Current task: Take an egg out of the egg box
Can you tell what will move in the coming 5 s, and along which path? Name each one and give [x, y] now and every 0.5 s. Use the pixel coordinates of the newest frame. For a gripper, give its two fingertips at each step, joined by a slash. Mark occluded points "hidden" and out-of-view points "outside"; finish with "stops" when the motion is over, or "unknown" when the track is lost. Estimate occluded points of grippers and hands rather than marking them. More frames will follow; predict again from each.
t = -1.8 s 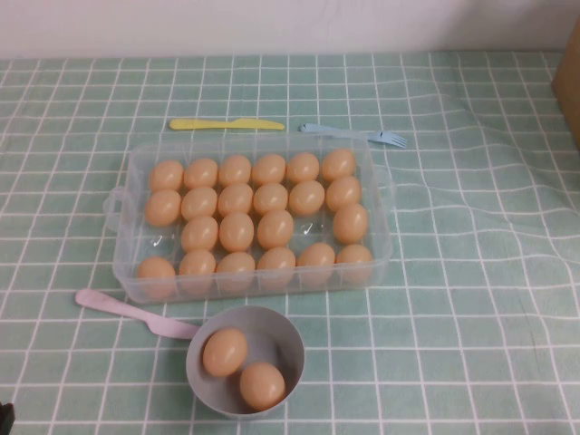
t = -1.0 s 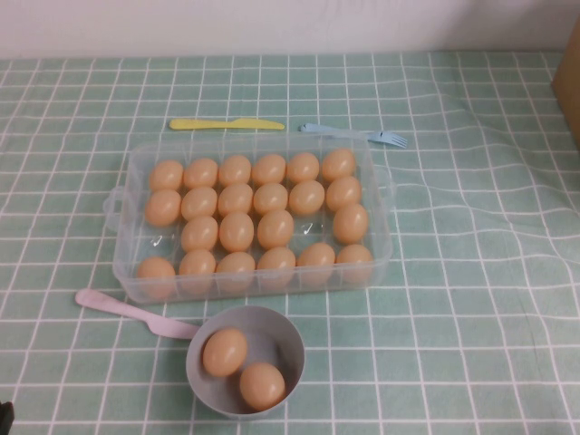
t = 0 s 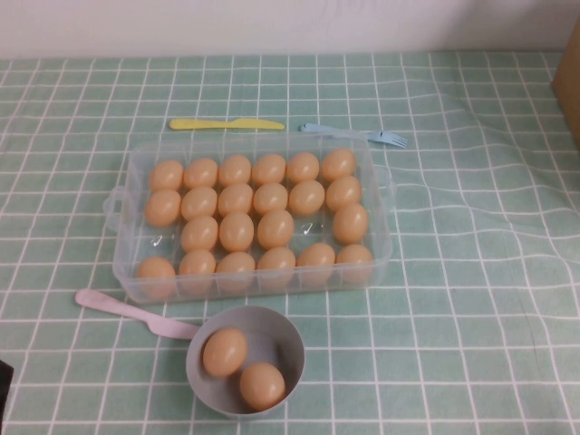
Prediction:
robot's left gripper: outside [46, 323]/[46, 323] [97, 249]/[97, 249] [163, 203]/[163, 203] [160, 218]/[160, 218] [145, 188]/[167, 211] [148, 193]/[169, 217] [156, 187]/[176, 211] [154, 195]/[175, 219] [150, 189]/[171, 213] [154, 194]/[175, 217]

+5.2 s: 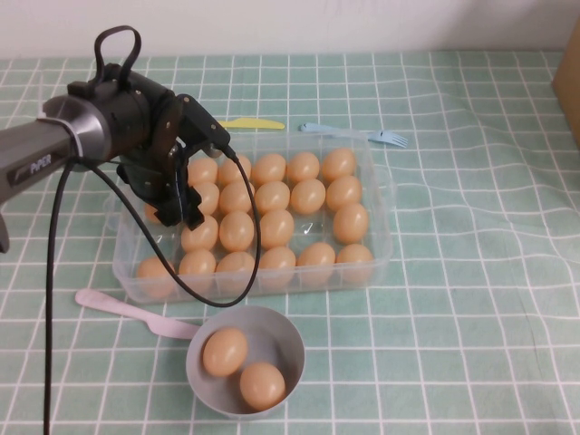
brown egg: [162, 206] [162, 206] [189, 237] [217, 267] [244, 298] [256, 308] [267, 318] [275, 327] [275, 335] [275, 342] [275, 347]
robot's left gripper: [156, 194]/[177, 216] [157, 196]/[175, 215] [150, 191]/[168, 210] [176, 163]/[200, 184] [239, 278]/[261, 304] [254, 304]/[272, 330] [262, 316]/[269, 347] [272, 304]/[273, 336] [272, 314]/[273, 346] [272, 310]/[273, 349] [232, 309]/[233, 314]

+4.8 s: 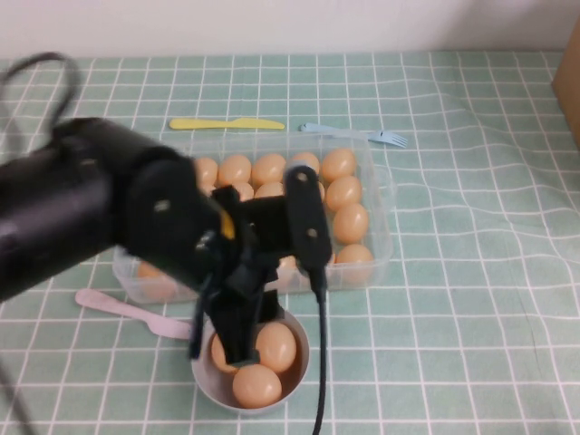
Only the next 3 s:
robot's left gripper: [268, 286]/[273, 316] [200, 311]/[201, 312] [186, 294]/[186, 294] [96, 267]/[96, 267] outside outside outside

